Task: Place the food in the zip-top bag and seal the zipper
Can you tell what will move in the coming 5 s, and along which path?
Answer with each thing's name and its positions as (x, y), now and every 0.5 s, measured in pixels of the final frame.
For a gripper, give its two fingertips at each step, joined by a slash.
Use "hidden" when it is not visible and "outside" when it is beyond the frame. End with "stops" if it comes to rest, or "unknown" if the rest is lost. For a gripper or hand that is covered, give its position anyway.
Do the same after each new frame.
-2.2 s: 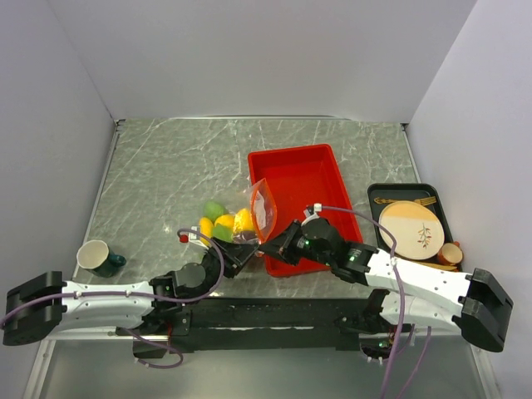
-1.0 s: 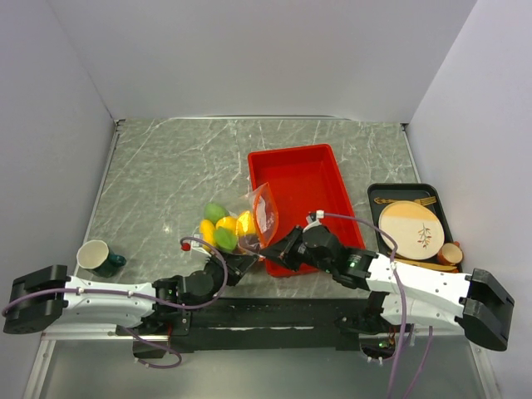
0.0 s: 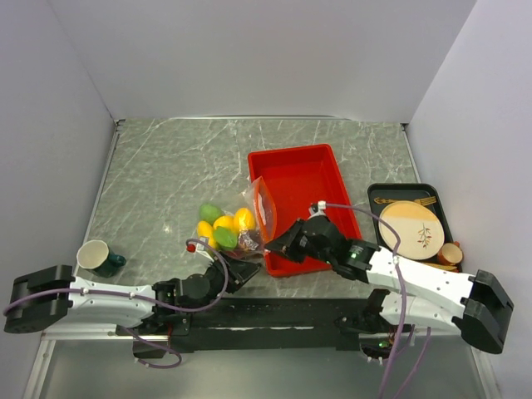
clear zip-top bag of food with orange zipper: (239, 223) (242, 233) (243, 237) (242, 237) (240, 233) (238, 232) stops
robot's left gripper: (257, 268)/(261, 264) (258, 269)/(265, 261) (254, 266)/(255, 265) (256, 267)/(256, 267) (257, 262)/(257, 262) (257, 262)/(257, 262) (250, 257)/(250, 257) (251, 261)/(252, 260) (249, 261)/(254, 259) (253, 264)/(257, 262) (255, 258)/(260, 255)
robot's right gripper: (267, 246)/(267, 247) (265, 266)/(265, 266) (264, 270)/(264, 271) (264, 268)/(265, 269) (263, 257)/(264, 258) (262, 254)/(263, 255) (258, 251)/(258, 251) (261, 260)/(262, 260) (264, 254)/(264, 255) (264, 248)/(264, 249) (263, 249)/(263, 250)

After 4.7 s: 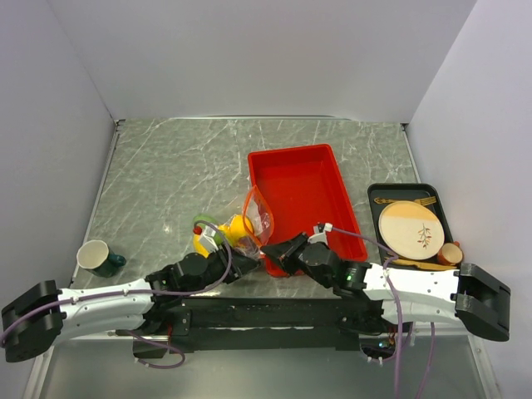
clear zip-top bag of food with orange zipper: (236, 230) (236, 230) (236, 230) (237, 231) (237, 231) (237, 232) (237, 232) (237, 234) (238, 235) (239, 239) (242, 243)
robot's left gripper: (255, 264)/(260, 262) (254, 255)/(258, 252) (257, 254)/(257, 254) (257, 256)/(257, 256) (254, 258)/(254, 258) (253, 258)/(253, 258) (253, 258)/(253, 258) (257, 262)/(257, 262) (261, 267)/(261, 267) (266, 273)/(266, 273) (271, 281)/(271, 281)
robot's right gripper: (262, 248)/(263, 249) (262, 251)/(262, 251) (261, 252)/(261, 253) (260, 254)/(262, 256) (259, 257)/(260, 258) (257, 261)/(258, 262) (259, 258)/(259, 258) (260, 256)/(260, 256) (263, 258)/(263, 258) (266, 258)/(266, 258) (278, 243)/(278, 243)

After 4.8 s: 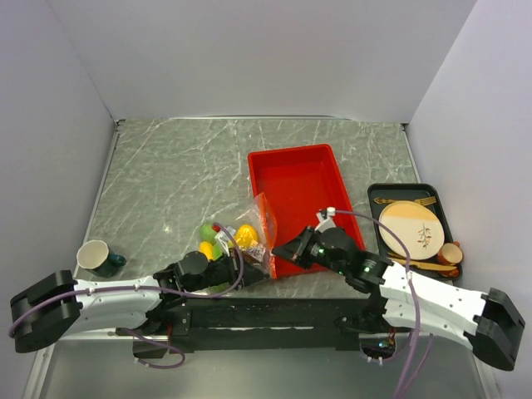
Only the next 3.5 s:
clear zip-top bag of food with orange zipper: (241, 242) (245, 246) (245, 246) (242, 245) (240, 237) (238, 230) stops
robot's left gripper: (269, 276)/(269, 276) (271, 285)/(271, 285) (267, 284)/(267, 284) (265, 284)/(265, 284) (258, 276)/(259, 277) (241, 244)/(258, 244) (224, 208)/(249, 208) (189, 169)/(214, 161)
robot's right gripper: (274, 249)/(274, 249) (281, 236)/(281, 236) (281, 214)/(281, 214) (272, 195)/(272, 195) (263, 186)/(263, 186) (258, 164)/(272, 171) (304, 158)/(329, 166) (355, 188)/(380, 202)

